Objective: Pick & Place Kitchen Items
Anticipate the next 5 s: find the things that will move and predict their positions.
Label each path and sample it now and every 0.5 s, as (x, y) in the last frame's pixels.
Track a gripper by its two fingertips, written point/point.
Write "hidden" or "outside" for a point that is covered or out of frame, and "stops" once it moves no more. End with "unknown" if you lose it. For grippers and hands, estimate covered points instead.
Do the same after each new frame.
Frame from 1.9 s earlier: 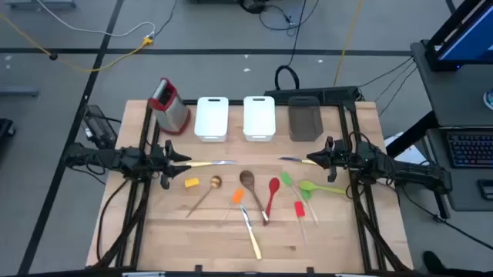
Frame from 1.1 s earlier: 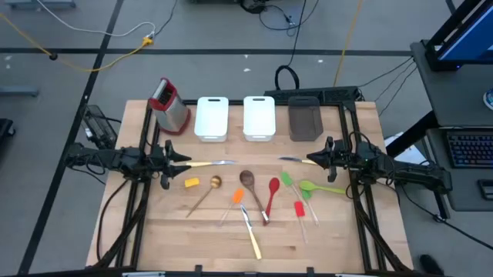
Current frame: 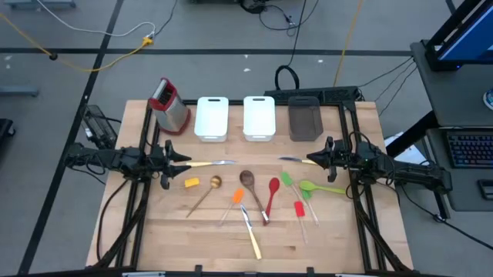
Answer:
robot's left gripper: (192, 160)/(192, 167) (192, 160)/(192, 167) (192, 157)/(192, 166) (191, 154)/(192, 163) (192, 151)/(192, 159) (205, 161)/(205, 169) (212, 164)/(211, 173) (212, 158)/(213, 168) stops

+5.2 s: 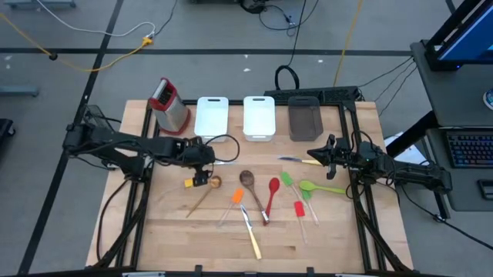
cream-handled table knife: (210, 163) (210, 164) (210, 164) (210, 165) (210, 165) (210, 165) (210, 165) (218, 171) (235, 165) (241, 131) (229, 125)
robot's left gripper: (209, 156)/(211, 170) (206, 158)/(207, 172) (202, 160)/(202, 172) (203, 164)/(203, 172) (204, 167)/(204, 169) (205, 165)/(205, 167) (201, 165)/(201, 167) (212, 179)/(212, 180) (233, 173)/(232, 174) (240, 138)/(240, 139) (218, 119)/(219, 120)

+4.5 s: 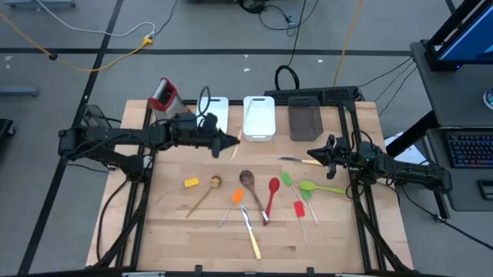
cream-handled table knife: (241, 131) (229, 125) (217, 118) (212, 115) (209, 118) stops
robot's left gripper: (240, 138)/(240, 139) (218, 119)/(219, 120) (210, 120)/(211, 120) (204, 129)/(206, 129) (202, 129)/(204, 129) (202, 128)/(204, 128) (205, 130)/(208, 129) (205, 127)/(209, 127) (204, 125)/(208, 125) stops

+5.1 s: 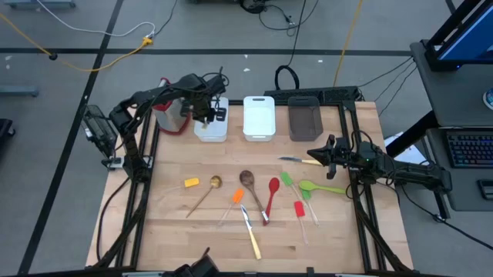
robot's left gripper: (203, 124)/(207, 124) (202, 123)/(211, 124) (204, 125)/(215, 126) (213, 144)/(223, 147) (233, 172)/(243, 176) (238, 212)/(248, 215) (248, 233)/(258, 231) (246, 235)/(256, 231) (262, 233)/(271, 231) (254, 231)/(264, 227) (246, 234)/(256, 230)

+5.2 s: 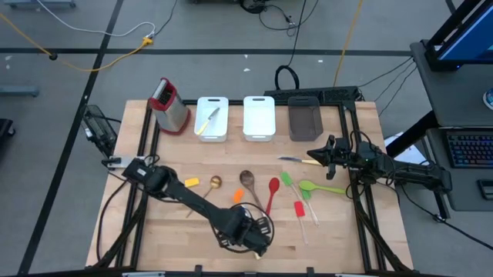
cream-handled table knife: (250, 232) (250, 232) (250, 232) (250, 232) (249, 233) (249, 232) (247, 224) (243, 224) (249, 217) (253, 195) (250, 166)
robot's left gripper: (243, 234)/(254, 230) (245, 235)/(255, 232) (247, 235)/(257, 233) (246, 235)/(257, 233) (246, 239)/(250, 238) (247, 236)/(248, 236) (244, 226)/(245, 226) (242, 228)/(244, 227) (246, 224)/(248, 223) (260, 202)/(261, 202) (254, 179)/(255, 180)

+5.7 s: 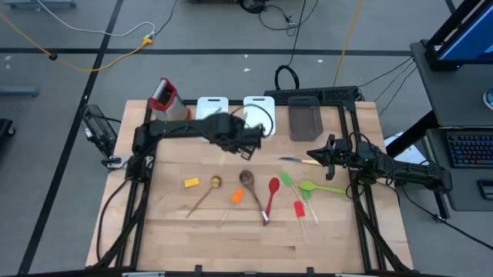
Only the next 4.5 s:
cream-handled table knife: (246, 126) (233, 118) (220, 110) (213, 115) (210, 118) (211, 121) (213, 124) (214, 123) (215, 121) hidden
robot's left gripper: (227, 142)/(229, 143) (221, 125)/(222, 126) (215, 119)/(216, 120) (207, 131)/(208, 131) (206, 128)/(208, 128) (208, 131)/(210, 131) (209, 132)/(210, 132) (209, 129)/(217, 128) (206, 130)/(216, 129) (208, 141)/(215, 142)

